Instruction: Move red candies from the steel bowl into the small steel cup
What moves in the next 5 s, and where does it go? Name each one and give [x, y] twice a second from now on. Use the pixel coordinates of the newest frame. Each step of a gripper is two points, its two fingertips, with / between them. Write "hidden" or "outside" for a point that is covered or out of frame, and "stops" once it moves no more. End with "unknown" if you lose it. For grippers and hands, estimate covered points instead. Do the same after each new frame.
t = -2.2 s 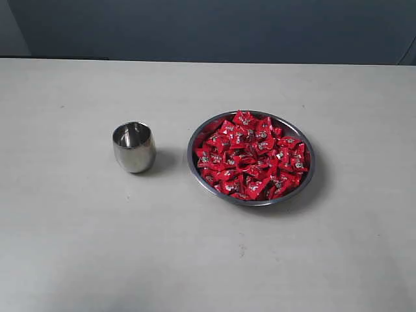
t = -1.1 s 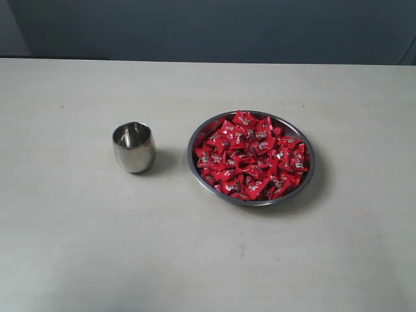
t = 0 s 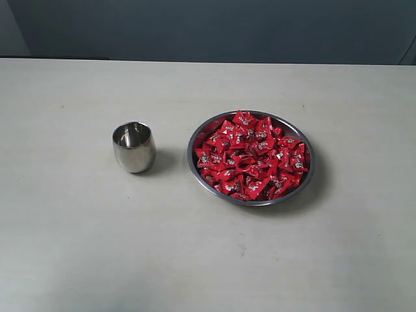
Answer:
red wrapped candy: [239, 137] [239, 137] [239, 137] [239, 137] [239, 137] [239, 137] [239, 137] [239, 137] hidden [235, 129] hidden
robot's right gripper: outside outside [362, 113]/[400, 102] [296, 119]/[332, 100] [263, 121]/[288, 107] [234, 138]/[257, 124] [227, 141]/[250, 128] [225, 143]/[248, 132] [229, 146]/[243, 140] [233, 136]/[240, 133] [227, 132]/[234, 129]

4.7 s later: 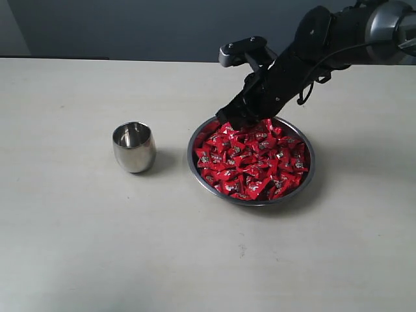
robot's right gripper: [232, 126]/[239, 123] [223, 140]/[230, 136] [226, 116]/[232, 112] [136, 102]/[142, 95] [124, 131]/[130, 125] [126, 135]/[131, 129] [128, 125]/[143, 111] [132, 101]/[150, 86] [218, 109]/[235, 97] [278, 125]/[295, 114] [261, 143]/[275, 130]

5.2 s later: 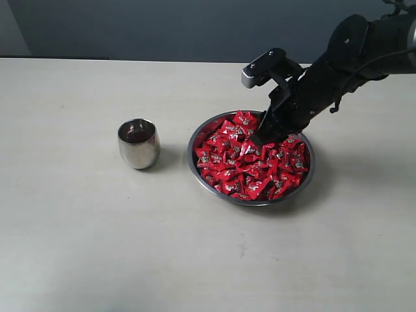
red wrapped candy: [250, 150] [250, 150] [250, 150] [250, 151] hidden [250, 150] [250, 144] [249, 130] [244, 115] [219, 112] [159, 104]
robot's right gripper: [255, 143]/[268, 131] [247, 151]/[264, 137] [248, 146]/[259, 137] [246, 156]/[259, 145] [249, 160]/[261, 149] [256, 155]/[256, 155] [255, 147]/[255, 147] [255, 127]/[255, 127] [252, 119]/[252, 118] [228, 120]/[228, 120] [159, 104]/[160, 104]

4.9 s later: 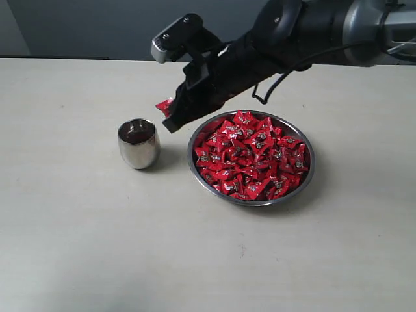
red wrapped candy: [167, 107] [135, 102] [131, 126] hidden hidden hidden hidden hidden hidden hidden hidden
robot's right gripper: [173, 112]/[173, 111] [141, 106]/[141, 106] [136, 132]/[139, 128] [169, 100]/[182, 89] [253, 134]/[266, 123] [264, 139]/[277, 128] [254, 147]/[267, 136] [250, 145]/[263, 136] [249, 149]/[263, 140] [256, 145]/[256, 145] [249, 140]/[260, 132]

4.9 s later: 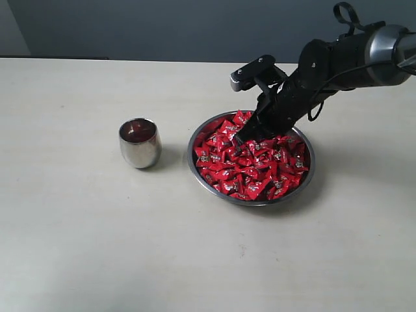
red wrapped candy: [256, 145] hidden hidden hidden hidden hidden hidden hidden hidden [139, 139] hidden
robot's right gripper: [254, 137]/[257, 135] [244, 152]/[264, 139] [253, 144]/[254, 144] [254, 114]/[254, 114] [212, 102]/[212, 102] [143, 102]/[143, 102] [138, 125]/[138, 125] [139, 130]/[139, 130] [139, 130]/[139, 130] [134, 133]/[144, 125] [131, 102]/[151, 85]

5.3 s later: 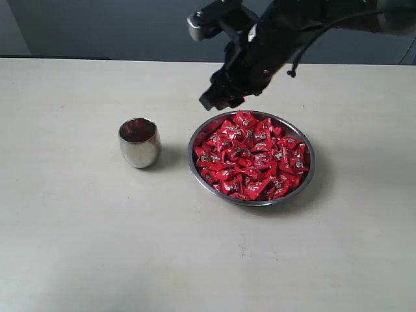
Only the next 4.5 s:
red wrapped candy: [278, 155] [278, 155] [278, 155] hidden [278, 155] hidden hidden [266, 149] [255, 135] [231, 114]
robot's right gripper: [208, 104]/[227, 90] [258, 138]/[277, 124] [273, 148]/[292, 138] [265, 153]/[284, 143] [270, 151]/[290, 142] [265, 152]/[284, 144] [265, 158]/[284, 151] [274, 151]/[275, 151] [275, 128]/[276, 128] [246, 114]/[246, 113]

